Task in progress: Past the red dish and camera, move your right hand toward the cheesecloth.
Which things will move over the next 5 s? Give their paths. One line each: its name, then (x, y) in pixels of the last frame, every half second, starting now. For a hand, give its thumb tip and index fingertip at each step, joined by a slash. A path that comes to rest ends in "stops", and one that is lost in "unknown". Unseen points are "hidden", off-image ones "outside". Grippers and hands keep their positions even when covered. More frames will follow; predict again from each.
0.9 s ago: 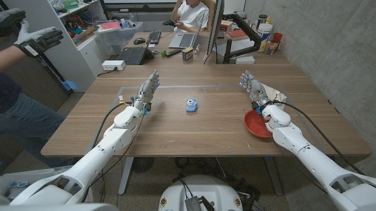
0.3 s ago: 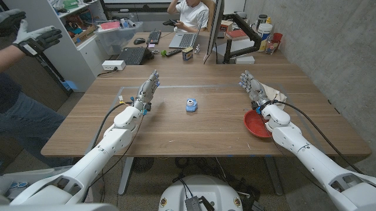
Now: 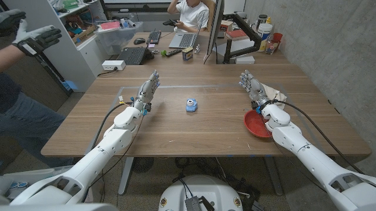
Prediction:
right robot hand: (248, 76)/(246, 70) (249, 74)/(247, 69) (250, 73)/(247, 68) (250, 72)/(248, 67) (250, 71)/(248, 66) (250, 70)/(247, 65) (251, 69)/(248, 65) (251, 69)/(248, 65) stops
gloved human hand on the right: (23, 19)/(54, 26) (22, 18)/(53, 24) (23, 18)/(53, 23) (24, 18)/(54, 22) (25, 18)/(54, 21) (26, 18)/(55, 20) (28, 18)/(56, 19) (29, 18)/(57, 18) (31, 19)/(58, 18) (32, 20)/(59, 19) (33, 21)/(60, 21)
bare human hand on the left: outside outside outside (180, 1)/(179, 0) (172, 6)/(170, 4) (172, 18)/(170, 19) (174, 21)/(174, 23) stops

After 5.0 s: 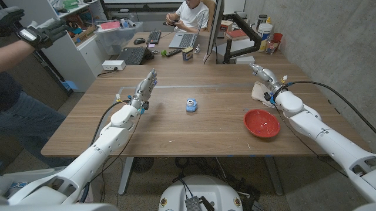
right robot hand: (251, 66)/(250, 64) (250, 66)/(251, 64) (250, 66)/(252, 65) (250, 67)/(253, 66) (250, 69)/(253, 67) (251, 70)/(254, 67) (251, 71)/(255, 68) (251, 73)/(256, 69) (251, 75)/(257, 70) (252, 76)/(258, 71) (253, 78)/(259, 72)
gloved human hand on the right: (33, 21)/(60, 21) (35, 23)/(63, 21) (37, 25)/(65, 22) (40, 27)/(66, 23) (42, 28)/(68, 25) (45, 30)/(69, 26) (47, 32)/(70, 27) (50, 34)/(72, 28) (53, 35)/(73, 29) (56, 36)/(75, 32) (59, 39)/(79, 35)

